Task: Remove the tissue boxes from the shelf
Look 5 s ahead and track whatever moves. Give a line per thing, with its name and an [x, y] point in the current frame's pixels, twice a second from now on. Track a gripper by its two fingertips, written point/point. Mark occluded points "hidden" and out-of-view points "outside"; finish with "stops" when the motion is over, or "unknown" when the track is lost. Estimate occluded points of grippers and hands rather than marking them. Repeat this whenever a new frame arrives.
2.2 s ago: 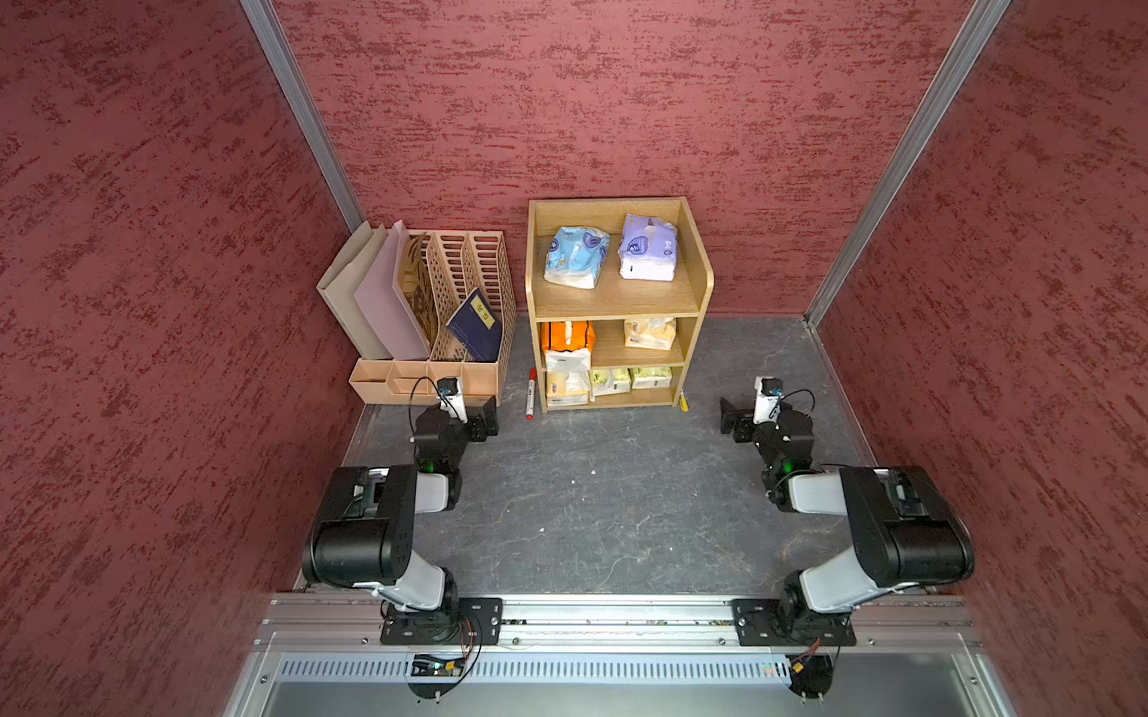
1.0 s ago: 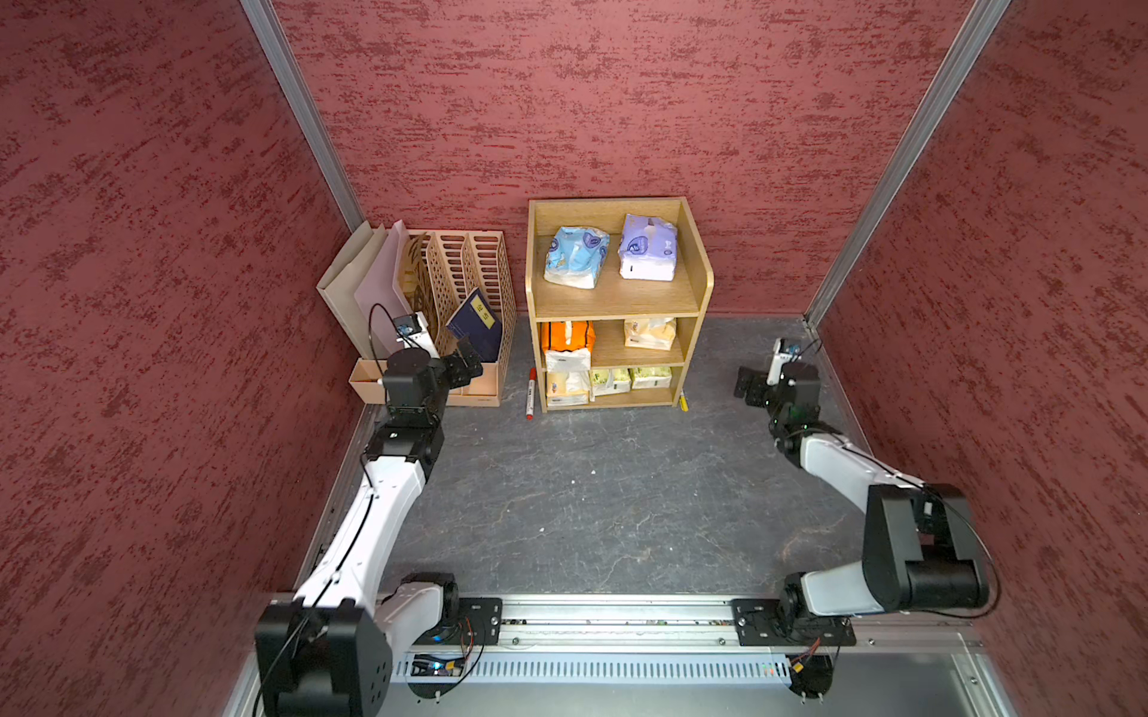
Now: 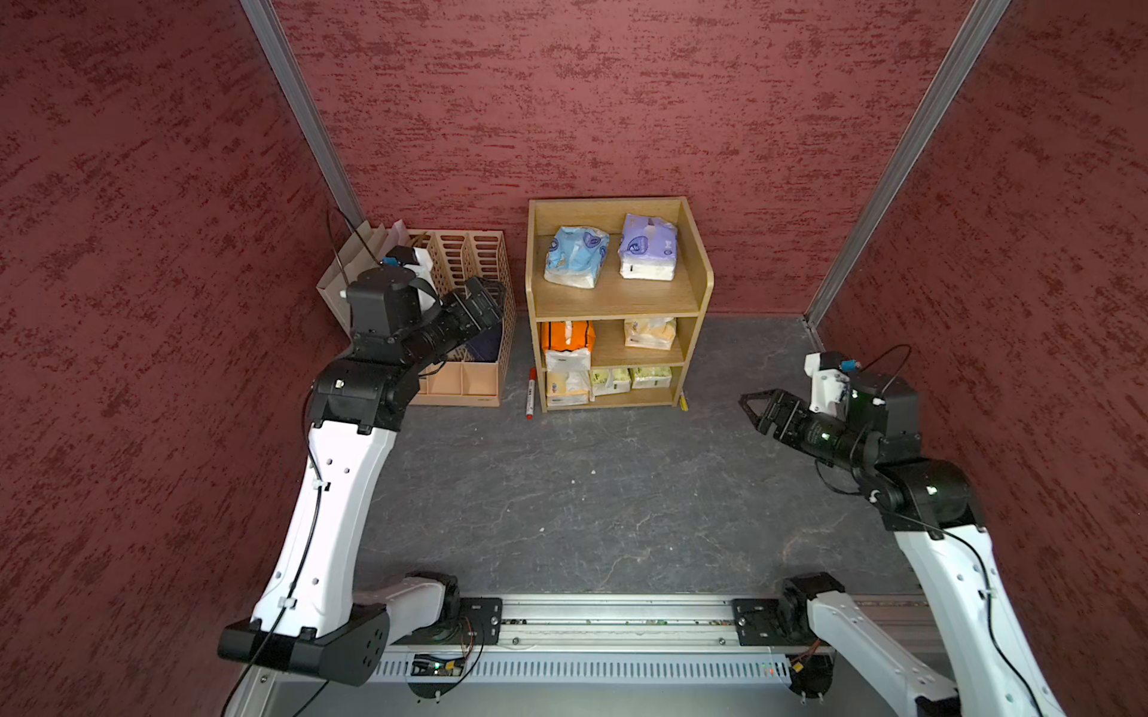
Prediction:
blue tissue pack: [576, 256] [576, 256] [576, 256] [576, 256] [576, 255] [570, 255] [572, 252] [580, 271] [596, 345] [587, 438] [565, 480]
robot's left gripper: [463, 313]/[503, 287] [513, 276]/[556, 254] [512, 297]/[558, 278] [521, 304]/[566, 286] [514, 307]/[560, 291] [497, 308]/[543, 291] [492, 307]/[537, 289] [480, 308]/[527, 290] [464, 329]/[511, 310] [470, 381]/[507, 352] [463, 387]/[502, 357]
robot's right gripper: [738, 399]/[768, 413] [666, 339]/[691, 346] [615, 273]/[638, 289] [589, 259]/[608, 275] [587, 265]/[606, 278] [586, 266]/[596, 272] [594, 270]/[594, 270] [618, 266]/[618, 267] [639, 357]/[639, 357] [621, 452]/[621, 452] [590, 469]/[591, 469]

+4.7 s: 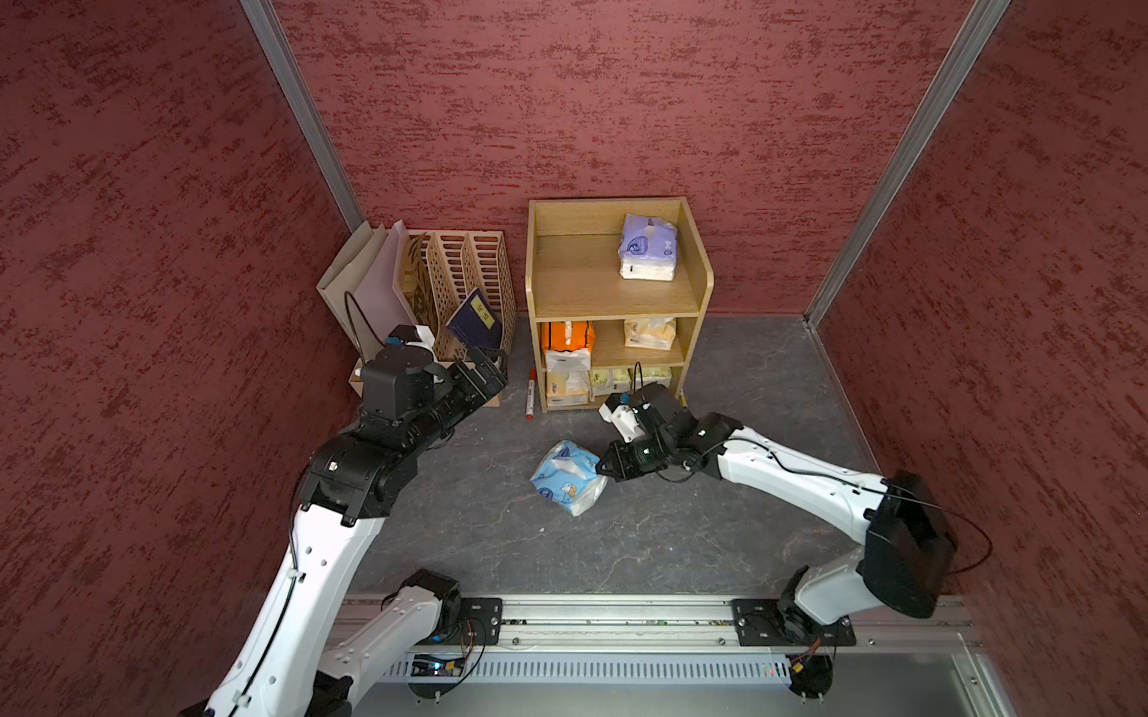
blue tissue pack: [569, 477] [561, 482] [559, 481] [552, 477] [543, 474] stops
robot's left gripper: [468, 385]/[506, 355] [461, 389]/[500, 358] [464, 412]/[502, 381] [465, 405]/[502, 373] [463, 406]/[500, 374] [478, 351]/[519, 326] [516, 315]/[554, 293] [524, 315]/[561, 293] [531, 324]/[569, 303] [535, 331]/[573, 310] [527, 334]/[566, 313]
robot's right gripper: [598, 469]/[598, 469] [588, 477]/[600, 475] [620, 490]/[634, 488] [594, 494]/[608, 493] [583, 465]/[596, 464] [618, 394]/[636, 389] [631, 270]/[657, 267] [625, 256]/[653, 257] [626, 257]/[658, 259] [638, 256]/[641, 256] [646, 265]/[646, 265]

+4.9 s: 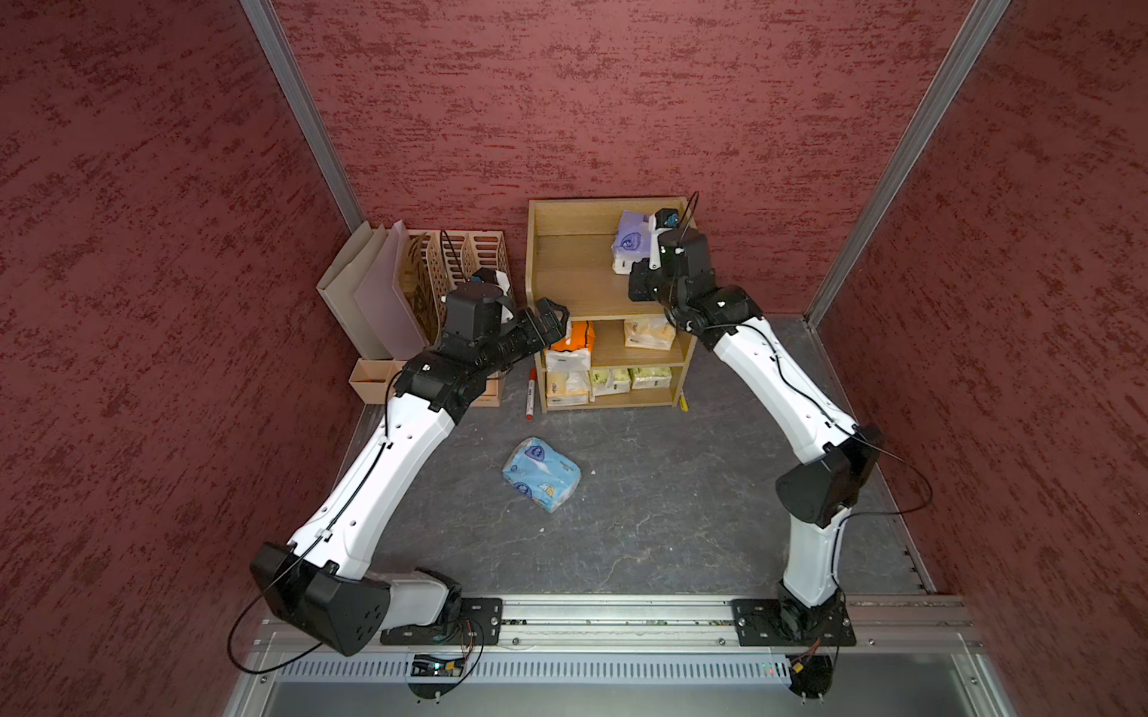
purple tissue pack: [642, 244] [642, 244] [642, 244] [633, 244] [621, 244] [624, 256] [623, 259] [622, 262] [628, 267] [662, 348] [662, 460]
robot's left gripper: [529, 333]/[567, 312] [526, 339]/[565, 318] [519, 344]/[559, 323] [521, 346]/[562, 327] [516, 347]/[557, 327] [515, 351]/[556, 331] [513, 354]/[554, 334] [507, 356]/[549, 336] [498, 358]/[540, 337] [469, 386]/[509, 359] [484, 376]/[525, 351]
robot's right gripper: [643, 264]/[643, 264] [639, 244]/[668, 248] [644, 251]/[672, 260] [637, 253]/[666, 260] [641, 255]/[643, 256] [648, 273]/[648, 273] [637, 269]/[665, 270] [635, 275]/[648, 276] [652, 280]/[652, 280] [691, 365]/[692, 365] [688, 470]/[688, 470]

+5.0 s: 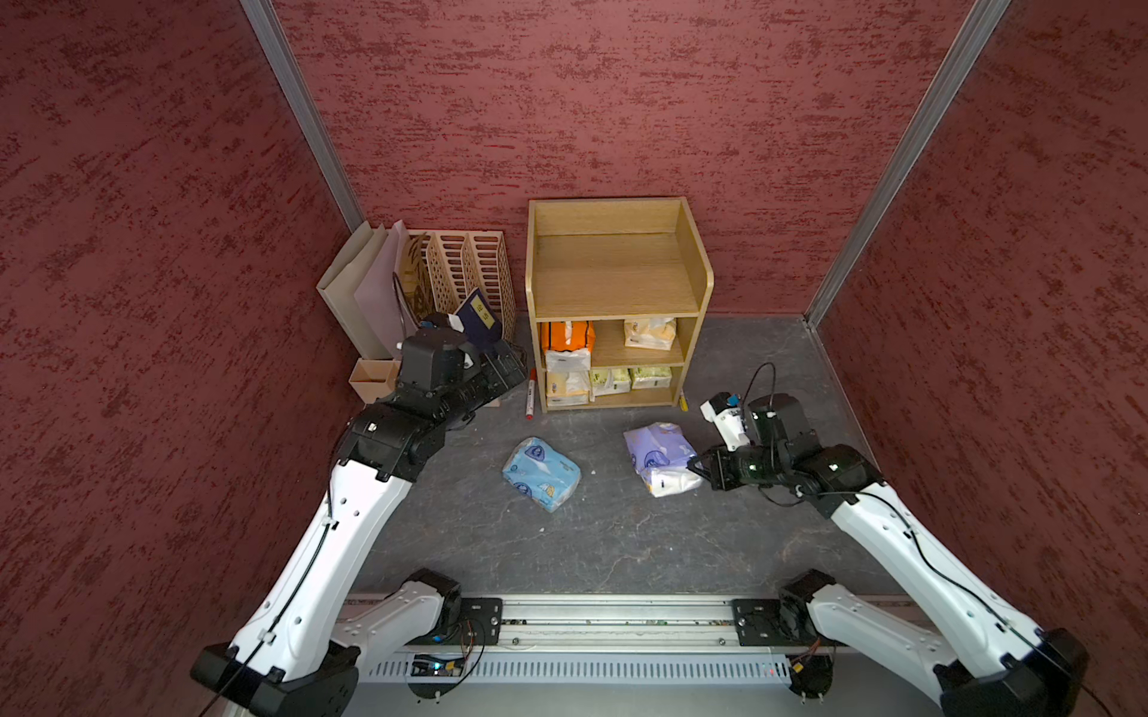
purple tissue pack: [662, 459] [662, 474] [660, 481] stops
robot's left gripper: [484, 377]/[525, 352] [500, 373]/[541, 351] [508, 375]/[549, 353] [509, 387]/[549, 364] [507, 387]/[547, 364] [519, 378]/[560, 356] [496, 350]/[539, 328] [496, 304]/[537, 282] [514, 295]/[553, 274] [522, 296]/[560, 274] [528, 296]/[564, 273]
robot's right gripper: [689, 466]/[689, 466] [681, 485]/[683, 485] [684, 475]/[705, 476] [636, 496]/[656, 492] [624, 502]/[645, 497] [676, 493]/[699, 493] [675, 443]/[699, 447] [636, 387]/[653, 395] [604, 350]/[619, 361] [602, 346]/[614, 361] [593, 339]/[603, 354]

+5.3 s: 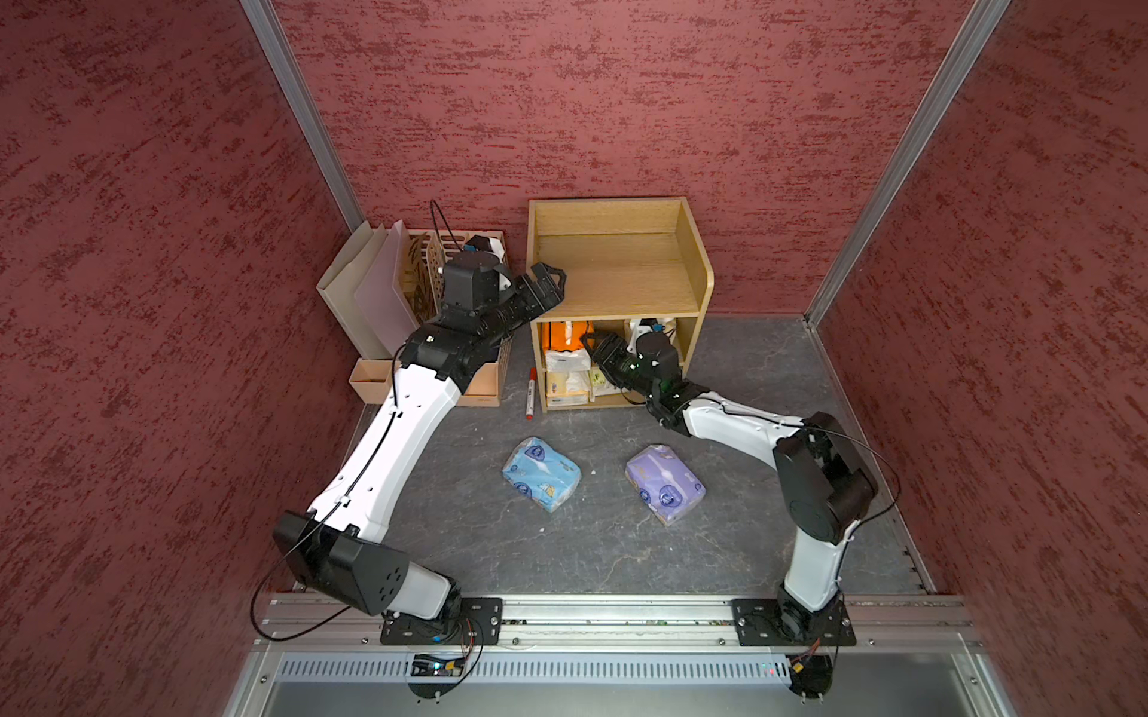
orange tissue pack: [567, 341] [567, 340] [572, 353] [586, 376] [599, 398] [607, 423] [601, 441] [589, 451] [581, 458] stops
robot's left gripper: [528, 299]/[565, 275] [528, 304]/[565, 281] [522, 302]/[560, 279] [512, 303]/[551, 279] [512, 302]/[551, 279] [518, 304]/[557, 281] [525, 299]/[564, 276] [519, 299]/[559, 276] [519, 301]/[559, 278] [514, 307]/[554, 284] [503, 312]/[543, 289]
robot's right gripper: [585, 335]/[596, 350] [583, 341]/[587, 345] [596, 355]/[596, 355] [606, 376]/[606, 376] [616, 393]/[616, 393] [625, 415]/[625, 415] [618, 435]/[618, 435] [608, 446]/[608, 446] [597, 459]/[602, 462] [597, 445]/[615, 451] [583, 451]/[600, 457]

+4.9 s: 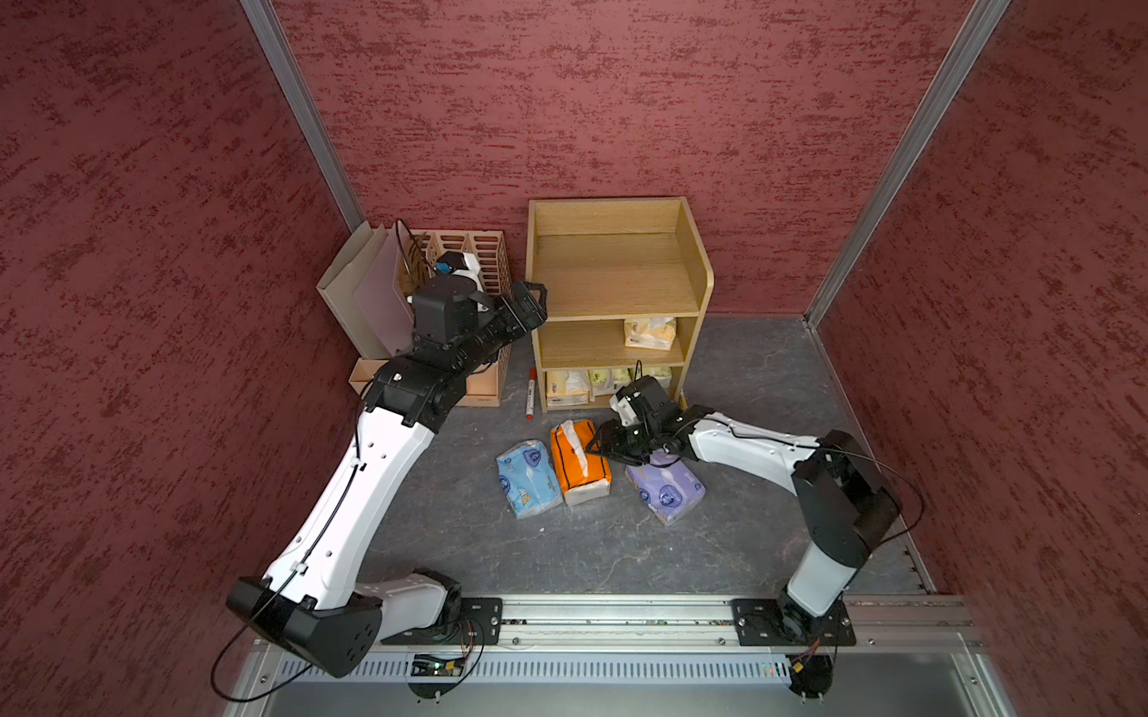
robot's left gripper: [504, 312]/[544, 289] [499, 313]/[539, 290] [504, 304]/[545, 281] [519, 295]/[561, 276] [516, 288]/[560, 269] [522, 282]/[566, 266] [516, 280]/[560, 266] [512, 281]/[553, 267] [516, 277]/[555, 263] [520, 278]/[559, 263] [523, 286]/[560, 269]
robot's right gripper: [586, 451]/[604, 456] [567, 459]/[584, 464] [588, 409]/[605, 415] [638, 378]/[653, 389] [682, 359]/[695, 374] [652, 347]/[662, 363] [644, 340]/[652, 358] [650, 320]/[658, 340] [649, 329]/[658, 349] [653, 333]/[658, 344] [656, 342]/[656, 342]

